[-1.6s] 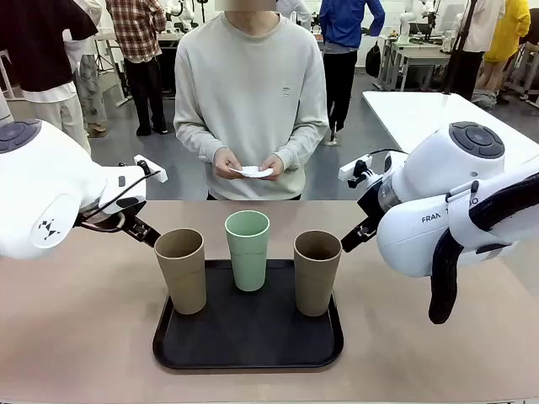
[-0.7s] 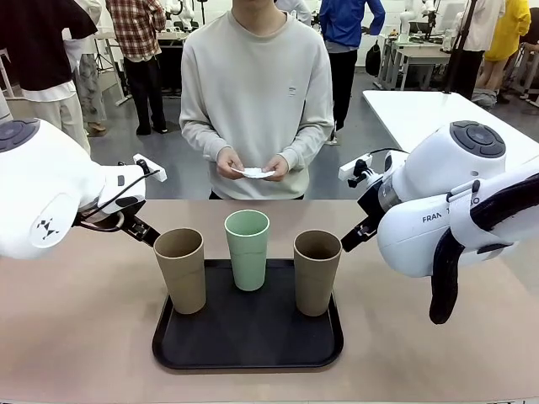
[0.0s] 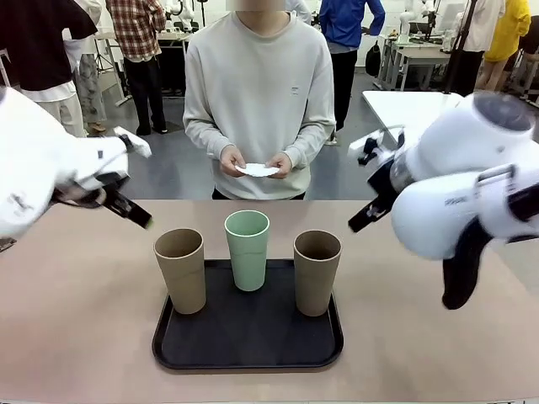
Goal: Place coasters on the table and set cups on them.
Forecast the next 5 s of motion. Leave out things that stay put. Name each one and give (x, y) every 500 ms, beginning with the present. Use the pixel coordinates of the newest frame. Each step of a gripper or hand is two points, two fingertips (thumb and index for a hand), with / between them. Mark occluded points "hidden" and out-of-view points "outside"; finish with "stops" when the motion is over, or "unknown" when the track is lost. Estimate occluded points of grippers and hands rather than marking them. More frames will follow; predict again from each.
white paper coaster: (255, 170) (252, 169) (249, 167) (247, 167) (247, 167) (247, 167) (248, 171) (205, 177) (158, 198) (118, 222) (86, 242)
hand on the left: (245, 167)/(246, 173) (241, 166)/(242, 173) (237, 165)/(237, 172) (234, 164)/(235, 172) (235, 165)/(234, 172) (236, 165)/(234, 173) (236, 169)/(236, 176) (193, 174)/(193, 181) (155, 187)/(151, 190) (125, 202)/(116, 201) (128, 205)/(117, 204)
robot's left gripper: (149, 228)/(121, 210) (82, 243)/(57, 222) (70, 246)/(44, 226) (56, 189)/(44, 206) (7, 214)/outside outside outside stops
robot's right gripper: (382, 210)/(353, 229) (441, 219)/(404, 241) (455, 226)/(416, 247) (485, 216)/(465, 201) (523, 237)/(526, 204) outside stops

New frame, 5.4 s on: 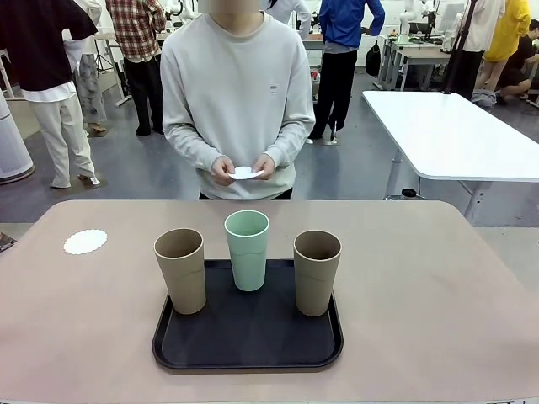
white paper coaster: (245, 173) (240, 173) (239, 172) (250, 170) (257, 171) (262, 172) stops
white paper coaster: (245, 173) (240, 173) (239, 172) (250, 170) (257, 171) (262, 172) stops
hand on the left: (233, 172)/(232, 179) (227, 171)/(228, 179) (226, 170)/(227, 178) (237, 167)/(237, 175) (243, 168)/(243, 176) (249, 168)/(248, 176) stops
hand on the right: (253, 170)/(255, 178) (247, 170)/(249, 178) (246, 169)/(248, 177) (257, 167)/(257, 175) (264, 168)/(266, 176) (269, 168)/(273, 177) stops
robot's left gripper: outside outside (24, 213)/(19, 192) (60, 247)/(70, 206) (59, 246)/(70, 206) (92, 218)/(101, 187) (101, 250)/(117, 219) (117, 278)/(133, 247) (131, 287)/(147, 255) (135, 283)/(148, 252) (135, 277)/(154, 246)

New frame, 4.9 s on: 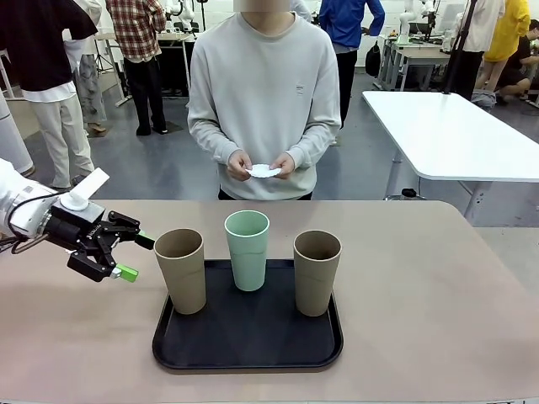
brown cup: (182, 269) (182, 269) (182, 269) (182, 269) (183, 270) (187, 271) (189, 272) (188, 269) (174, 241) (150, 183) (106, 170)
robot's left gripper: (135, 279)/(152, 248) (142, 278)/(160, 247) (153, 277)/(171, 245) (159, 286)/(178, 256) (167, 293)/(187, 263) (176, 296)/(198, 266) (182, 297)/(202, 269) (184, 297)/(204, 270) (169, 263)/(187, 236) (144, 195)/(160, 171) (140, 196)/(155, 172)

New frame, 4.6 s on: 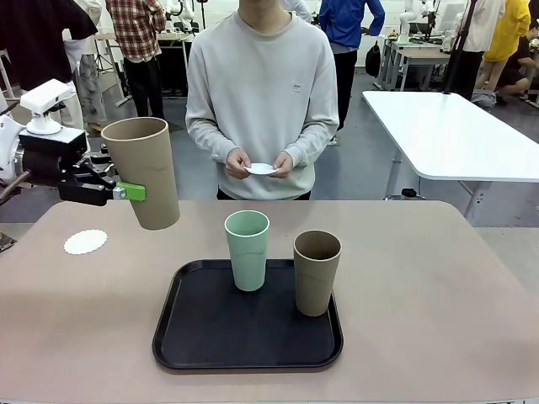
brown cup: (145, 172) (96, 170) (47, 168) (26, 165) (29, 167) (46, 171) (64, 200) (68, 206) (71, 211) stops
robot's left gripper: (144, 193)/(160, 170) (131, 195)/(144, 172) (54, 187)/(62, 168) (34, 179)/(37, 162) (33, 181)/(38, 164) (54, 186)/(56, 172) (70, 215)/(71, 199) (74, 223)/(76, 207) (76, 226)/(79, 210) (76, 229)/(80, 211) (74, 232)/(79, 212)

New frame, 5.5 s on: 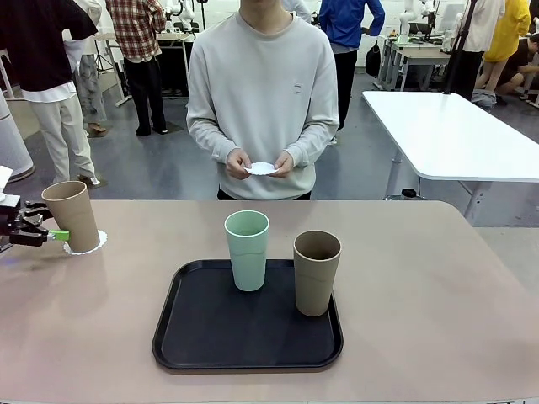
robot's left gripper: (68, 236)/(74, 215) (53, 244)/(59, 222) outside outside (9, 223)/(2, 192) (26, 232)/(18, 202) (24, 232)/(15, 201) (33, 237)/(21, 212) (34, 230)/(14, 237) outside outside

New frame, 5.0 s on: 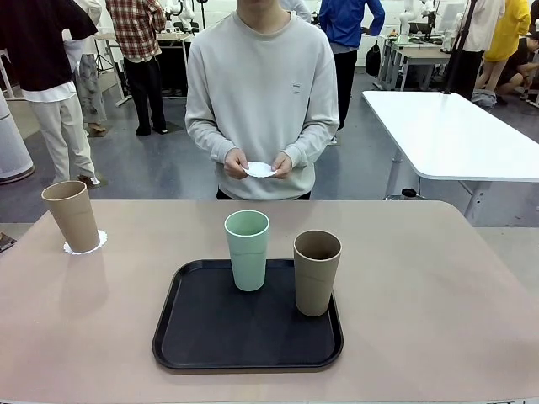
white paper coaster: (260, 169) (260, 170) (260, 171) (321, 198) (383, 225) (418, 242) stops
white paper coaster: (259, 169) (259, 170) (259, 171) (260, 170) (261, 170) (262, 170) (258, 171) (242, 173) (231, 173) (234, 174) (245, 173)
hand on the left: (247, 167)/(247, 174) (247, 167)/(247, 174) (246, 167)/(247, 175) (247, 166)/(249, 174) (249, 165)/(252, 173) (250, 165)/(254, 173) (246, 168)/(249, 175) (231, 171)/(233, 178) (221, 173)/(222, 179) (226, 173)/(227, 180) (236, 172)/(237, 178)
hand on the right: (273, 168)/(271, 176) (275, 169)/(270, 177) (273, 169)/(269, 177) (329, 195)/(330, 197) (384, 221)/(391, 218) (371, 216)/(377, 216) (289, 183)/(288, 191) (259, 178)/(259, 184) (239, 174)/(238, 180) (243, 173)/(243, 179) (253, 172)/(253, 178)
robot's right gripper: outside outside outside outside outside outside outside (534, 228)/(524, 213) (502, 170)/(494, 180) (461, 170)/(468, 187) (462, 176)/(472, 194)

